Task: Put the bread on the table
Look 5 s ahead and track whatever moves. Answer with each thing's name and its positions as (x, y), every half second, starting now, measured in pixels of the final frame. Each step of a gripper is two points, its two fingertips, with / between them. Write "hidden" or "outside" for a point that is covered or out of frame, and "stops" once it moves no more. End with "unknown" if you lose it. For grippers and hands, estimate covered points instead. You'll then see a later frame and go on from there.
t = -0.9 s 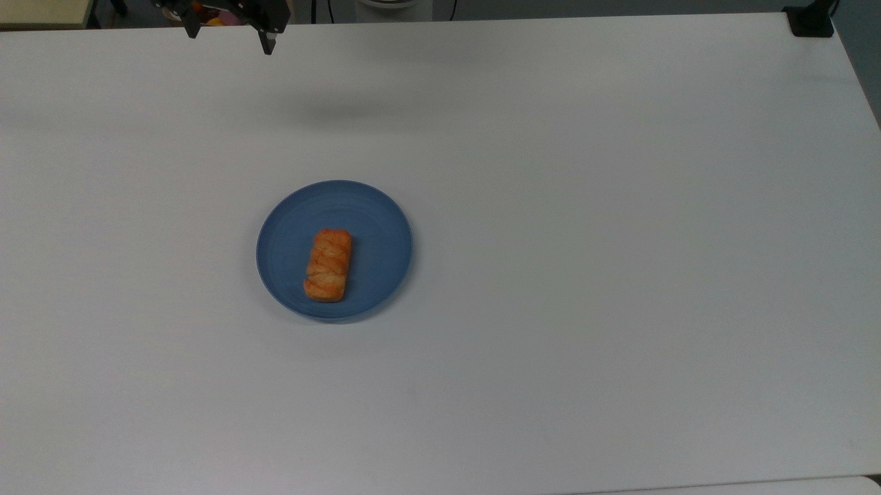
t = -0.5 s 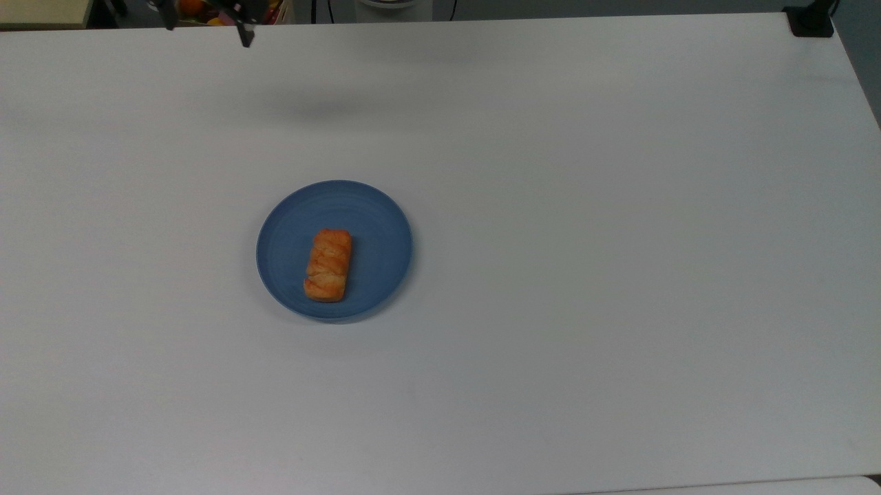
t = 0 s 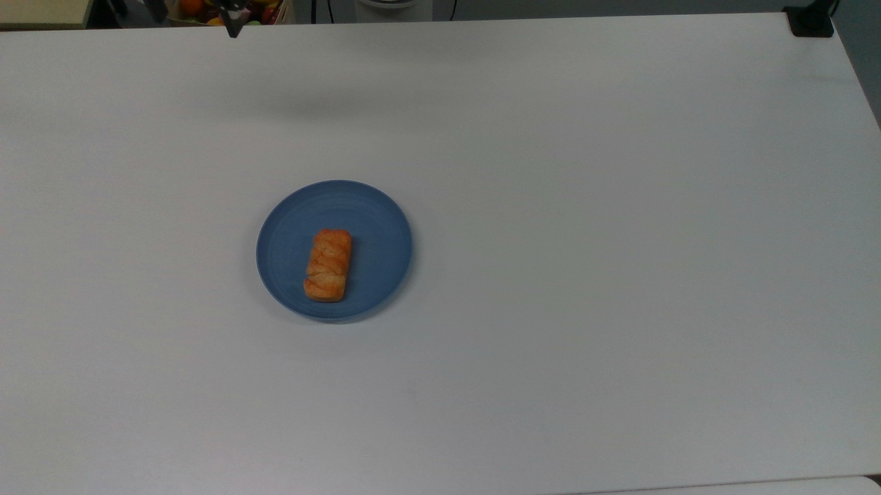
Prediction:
golden bread pastry: (328, 265) (328, 265) (328, 265) (328, 265) (328, 265) (328, 265) (328, 265) (328, 265) (326, 257) (338, 222) (437, 159)
gripper: (167, 18)/(236, 33) (158, 11)/(228, 22) (154, 13)/(225, 20) (173, 136)/(242, 145) (281, 237)/(348, 240) (285, 251)/(348, 256) (301, 247)/(362, 250) (303, 262)/(354, 267) (323, 265)/(331, 266) (316, 218)/(324, 218) (429, 164)/(436, 163)

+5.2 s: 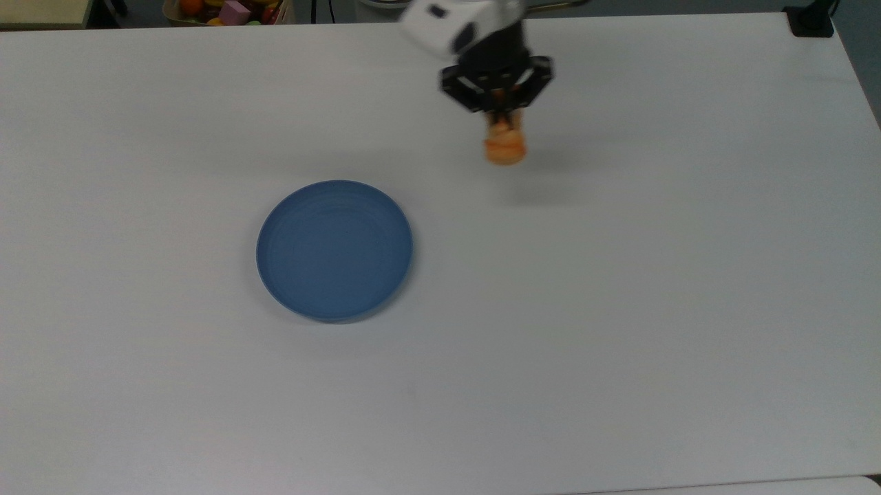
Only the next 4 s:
golden bread pastry: (504, 128) (581, 115) (572, 138) (575, 137) (570, 135) stops
gripper: (496, 132)/(503, 132) (581, 119)/(587, 119) (567, 142)/(582, 143) (546, 140)/(594, 146) (538, 141)/(591, 149) (519, 137)/(576, 147) (410, 69)/(480, 75) (266, 34)/(340, 41) (239, 26)/(315, 33)

